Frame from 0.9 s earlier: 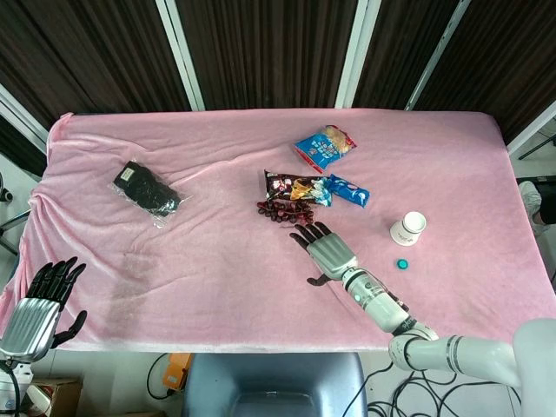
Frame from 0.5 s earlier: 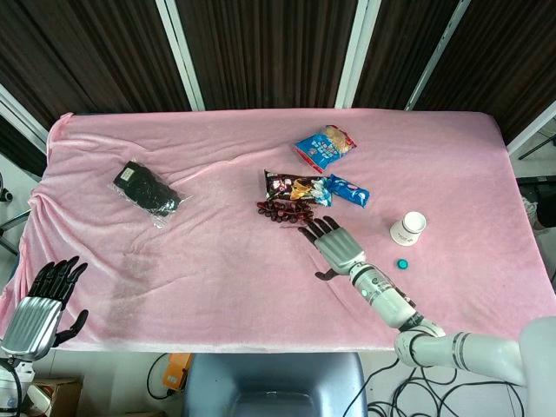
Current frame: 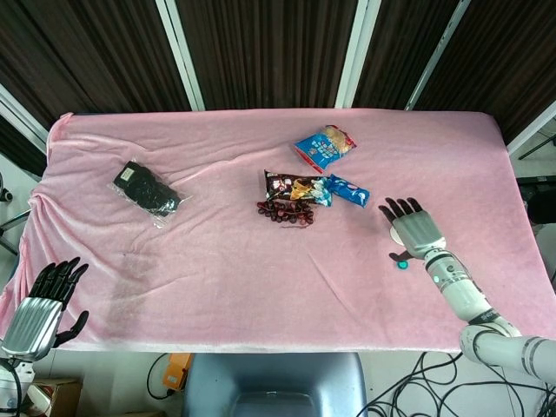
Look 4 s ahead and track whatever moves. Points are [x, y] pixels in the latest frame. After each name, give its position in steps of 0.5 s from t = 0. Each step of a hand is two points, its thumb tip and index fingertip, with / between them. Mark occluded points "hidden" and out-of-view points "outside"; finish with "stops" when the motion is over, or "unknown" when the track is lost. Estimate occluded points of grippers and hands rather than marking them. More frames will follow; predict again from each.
white paper cup: [407, 228] [407, 228] [408, 228] [408, 228] [408, 240] [411, 263] [405, 259] stops
right robot hand: [390, 255]/[380, 207] [413, 244]/[408, 197] [411, 240]/[410, 205] [410, 237]/[413, 208] [411, 250]/[412, 220] [416, 275]/[413, 244] [410, 272]/[405, 239] [424, 276]/[417, 228] [475, 297]/[490, 244]

